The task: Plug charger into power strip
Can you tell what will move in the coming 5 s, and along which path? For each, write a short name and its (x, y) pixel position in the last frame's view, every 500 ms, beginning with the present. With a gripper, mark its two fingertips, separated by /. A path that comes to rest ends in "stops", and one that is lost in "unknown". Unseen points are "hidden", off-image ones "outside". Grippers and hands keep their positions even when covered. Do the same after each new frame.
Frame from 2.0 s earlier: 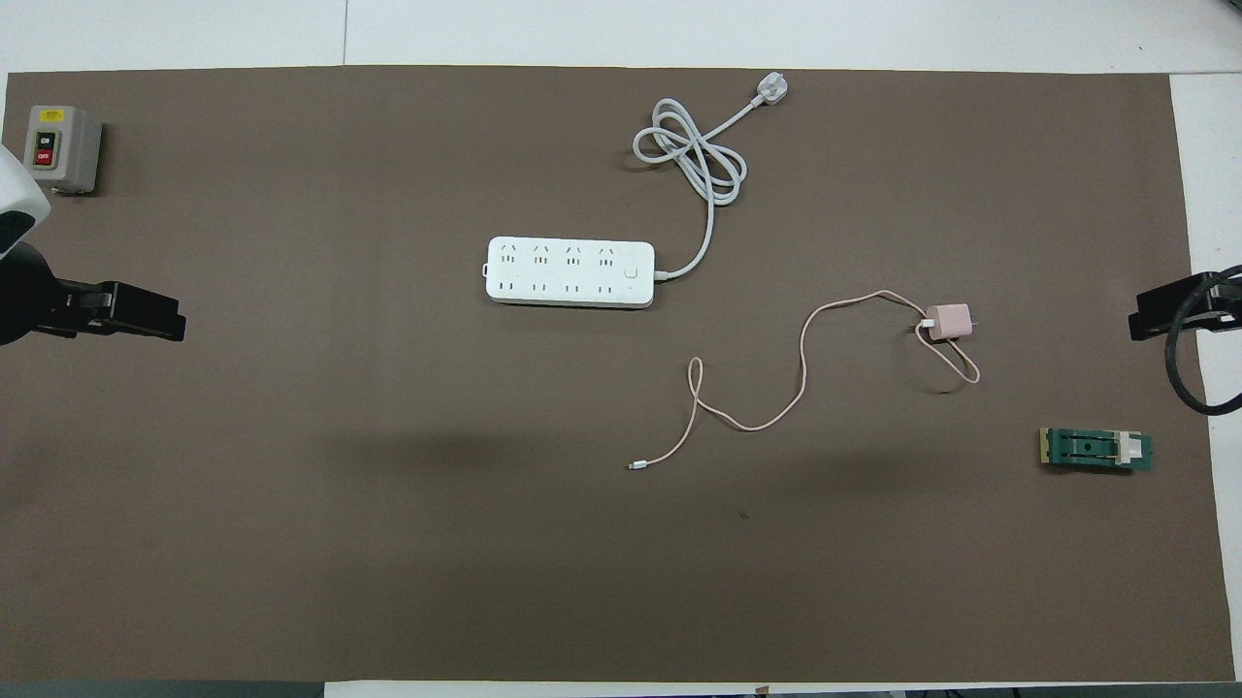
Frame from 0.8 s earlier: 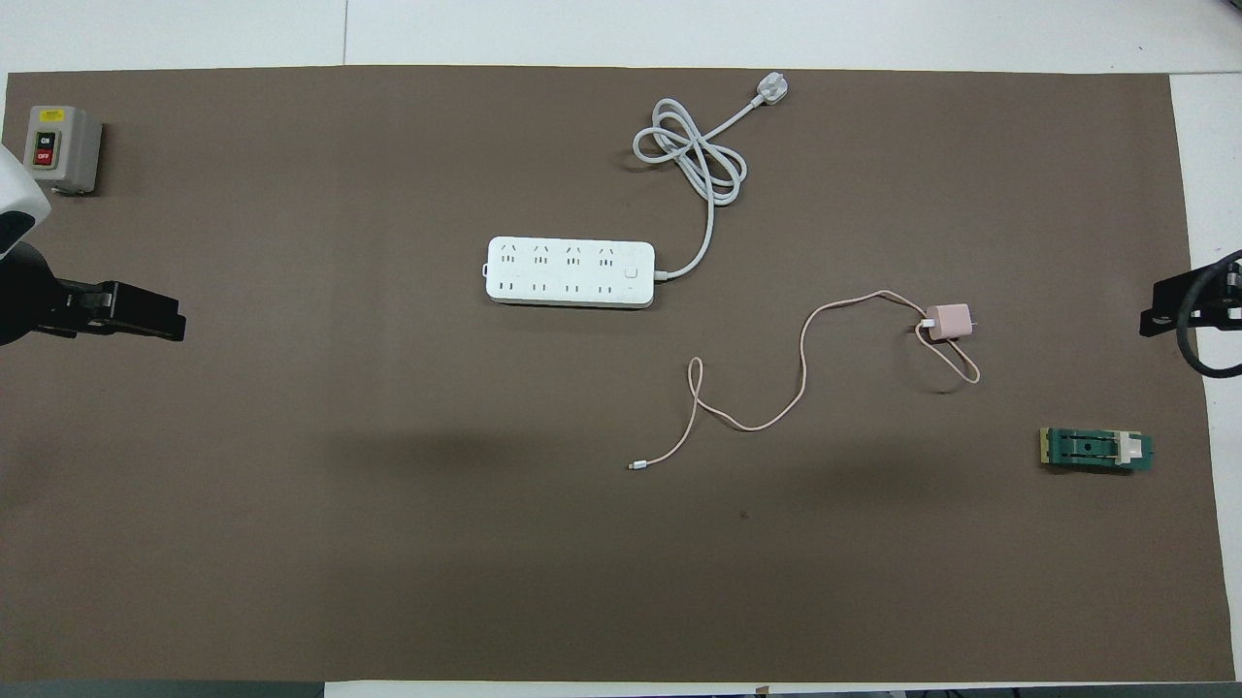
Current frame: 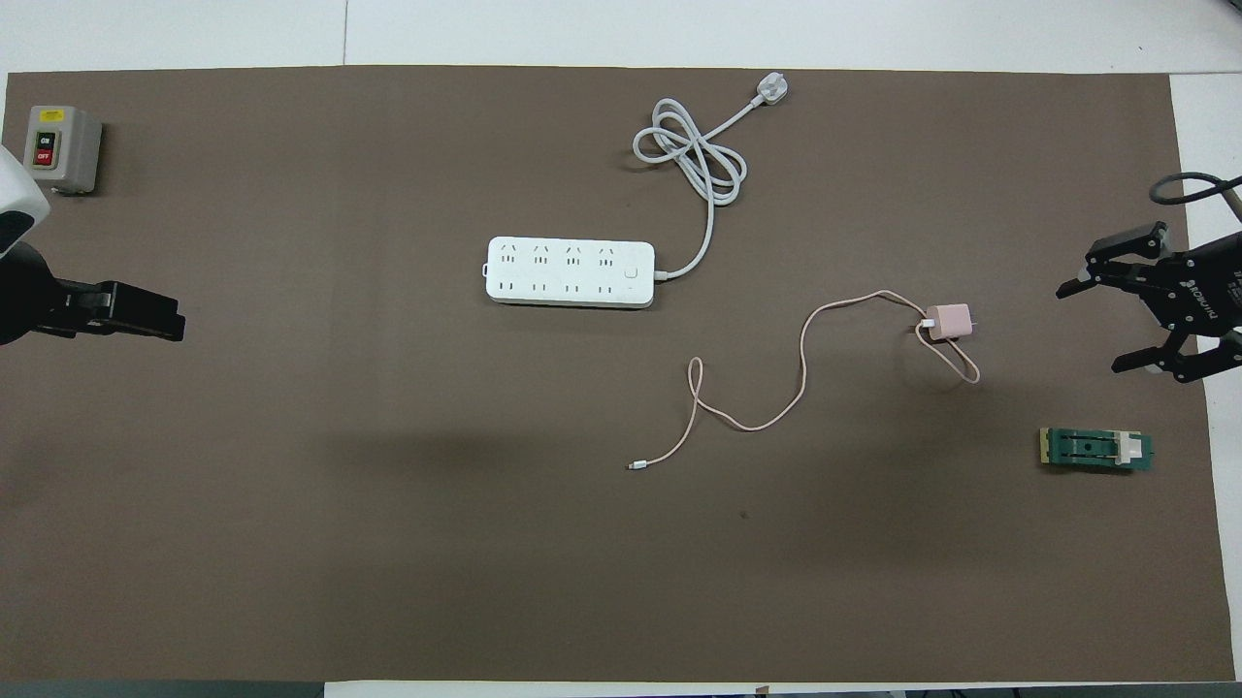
pink charger with cable: (949, 322) (949, 322) (949, 322) (949, 322) (949, 322) (949, 321) (947, 311) (947, 300) (937, 281) (874, 264) (776, 245)
robot's left gripper: (172, 328)/(71, 326) (157, 323)/(55, 323) (196, 316)/(103, 316) (322, 327)/(265, 338) (432, 317)/(409, 330) (539, 323)/(527, 340) (550, 334)/(556, 345) (570, 296)/(584, 315) (599, 280)/(609, 304) (620, 289)/(622, 313) (616, 285)/(617, 309)
robot's right gripper: (1118, 361)/(1064, 293) (1051, 345)/(1021, 272) (1002, 346)/(979, 278) (979, 343)/(960, 276) (963, 342)/(947, 278) (955, 342)/(939, 277) (941, 333)/(931, 289) (938, 319)/(933, 287) (927, 298)/(922, 263) (863, 287)/(857, 251) (763, 270)/(761, 231)

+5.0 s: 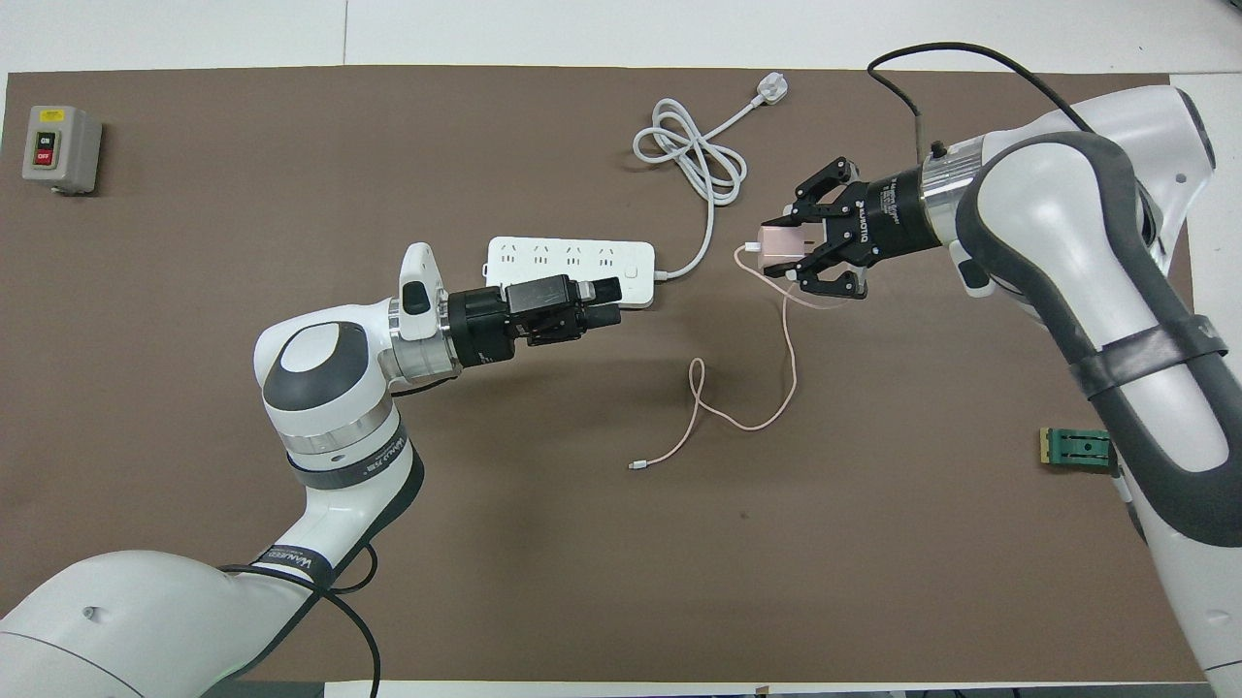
pink charger with cable: (782, 244) (706, 255) (665, 268) (642, 276) (635, 277) (635, 277) (635, 276) (635, 274) (635, 273) (612, 271) (588, 268)
robot's left gripper: (617, 285)/(617, 309) (627, 287)/(623, 306) (629, 268)/(625, 287) (633, 251)/(629, 271) (627, 250)/(625, 269) (624, 249)/(622, 269) (637, 255)/(635, 267) (638, 259)/(637, 266) (640, 260)/(638, 267) (621, 247)/(620, 255) (593, 252)/(588, 259)
robot's right gripper: (770, 270)/(768, 231) (679, 284)/(678, 244) (661, 289)/(660, 248) (621, 300)/(620, 259) (624, 298)/(623, 257) (624, 298)/(623, 257) (624, 297)/(623, 256) (624, 295)/(623, 254) (642, 305)/(644, 226) (714, 260)/(724, 175) (832, 230)/(846, 134)

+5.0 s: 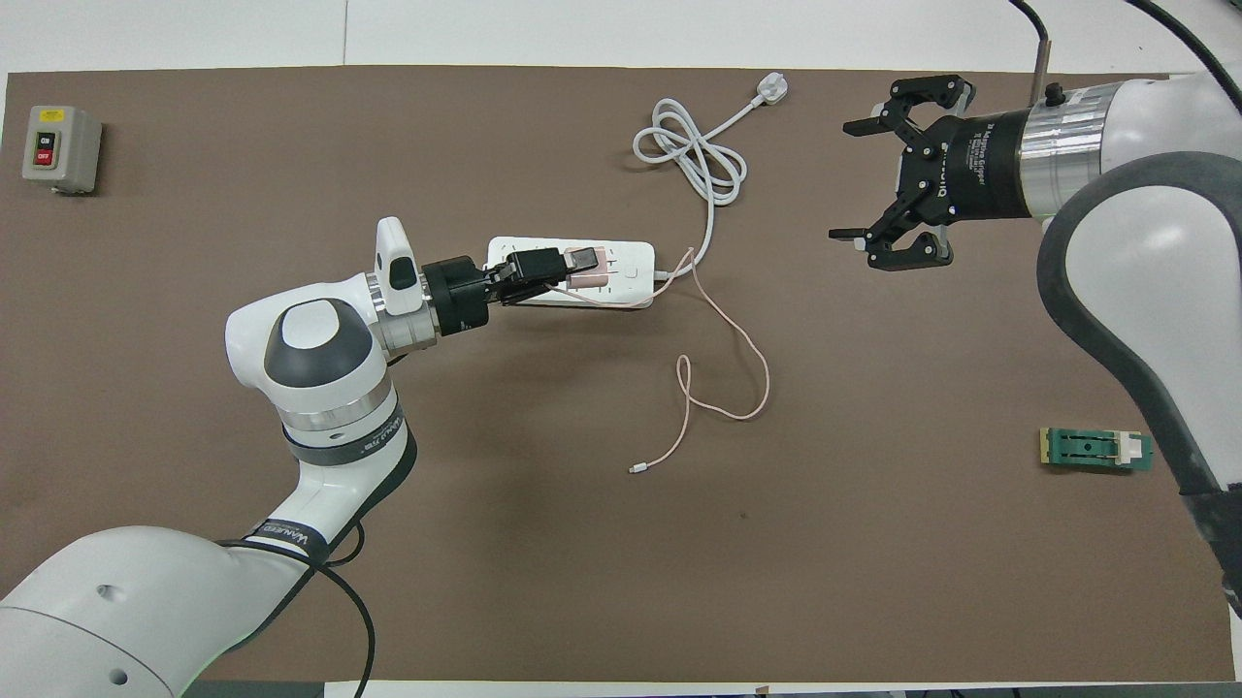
pink charger with cable: (586, 268) (519, 317) (370, 361) (271, 368) (220, 370) (213, 362) (251, 344) (308, 328) (410, 283) (460, 210) (503, 251)
robot's left gripper: (591, 254)/(585, 261) (521, 306)/(511, 309) (372, 355)/(356, 355) (285, 355)/(263, 357) (228, 358)/(200, 360) (209, 347)/(181, 349) (250, 318)/(226, 334) (314, 315)/(304, 341) (418, 272)/(415, 299) (448, 197)/(448, 221) (503, 250)/(504, 273)
robot's right gripper: (838, 230)/(851, 133) (939, 258)/(916, 164) (1051, 280)/(978, 227) (1156, 297)/(1056, 287) (1221, 330)/(1107, 331) (1224, 329)/(1109, 331) stops

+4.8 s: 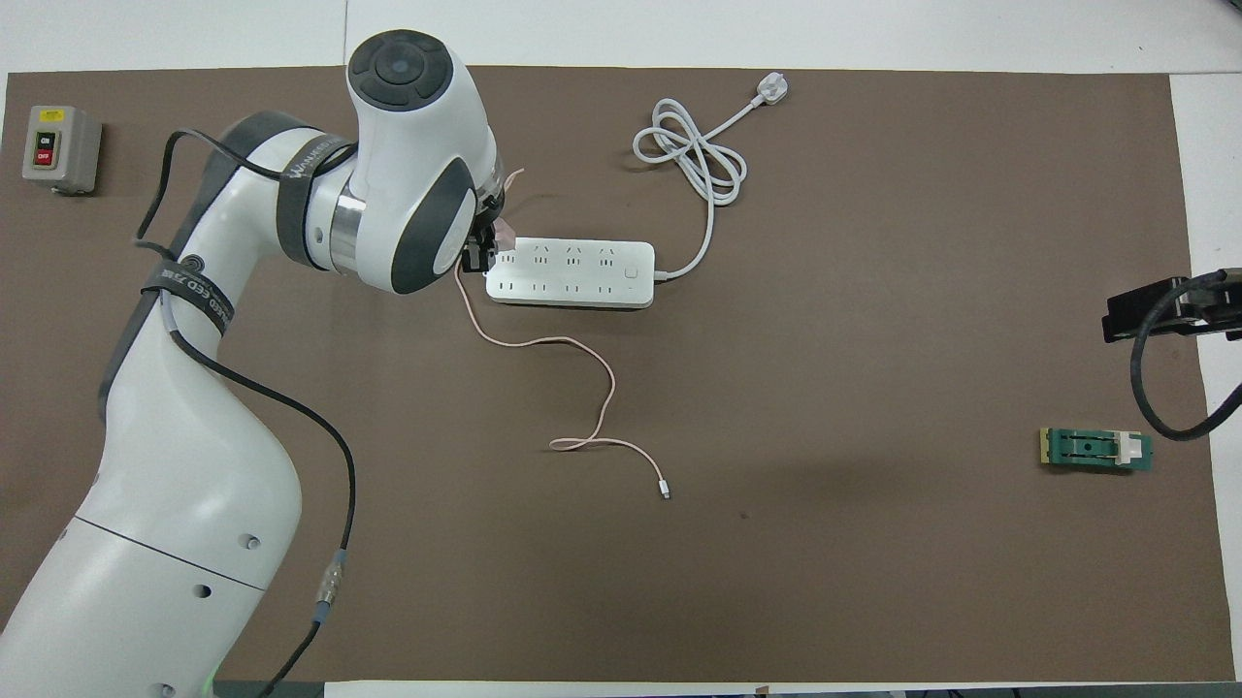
pink charger with cable: (499, 233) (510, 283) (502, 278) (503, 281) (503, 283) (503, 285) hidden hidden hidden hidden hidden
robot's left gripper: (489, 228)/(490, 251) (501, 274)/(501, 296) (494, 264)/(494, 287) (494, 269)/(493, 291) stops

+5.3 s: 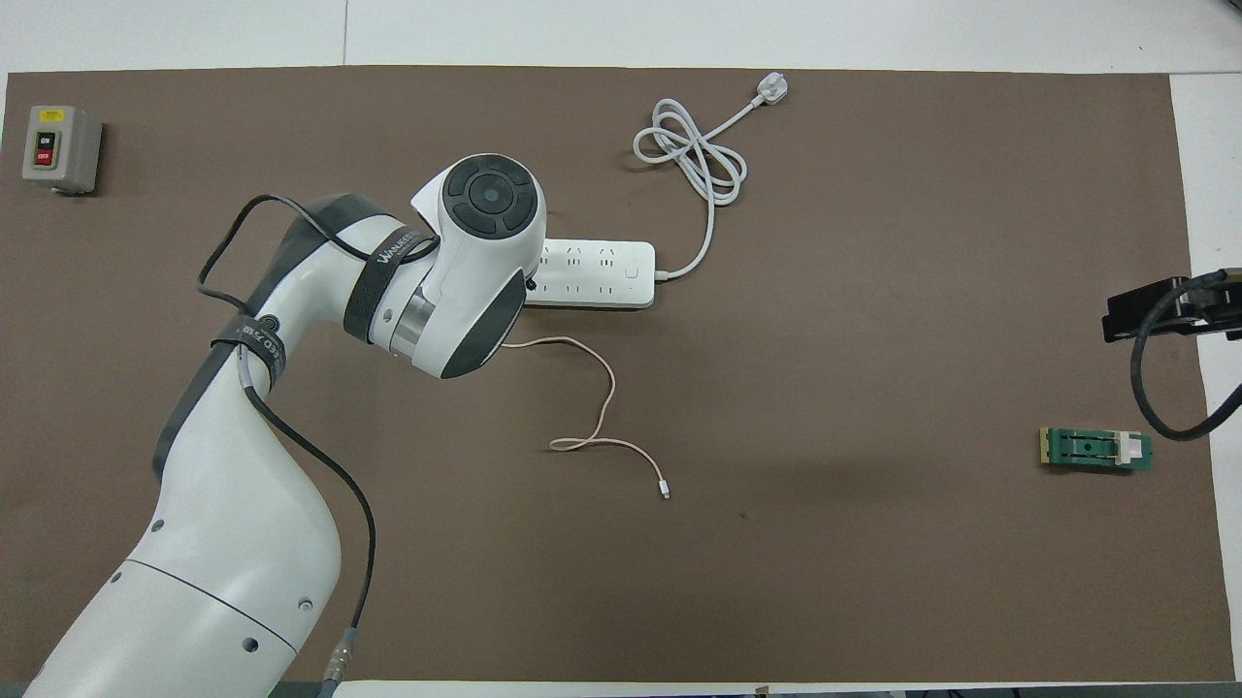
robot's left gripper: (500, 273)/(499, 296) (502, 273)/(499, 296) (493, 227)/(484, 300) (385, 199)/(358, 283) (192, 248)/(105, 312) (74, 326)/outside (120, 341)/(10, 355) (134, 347)/(29, 354) stops

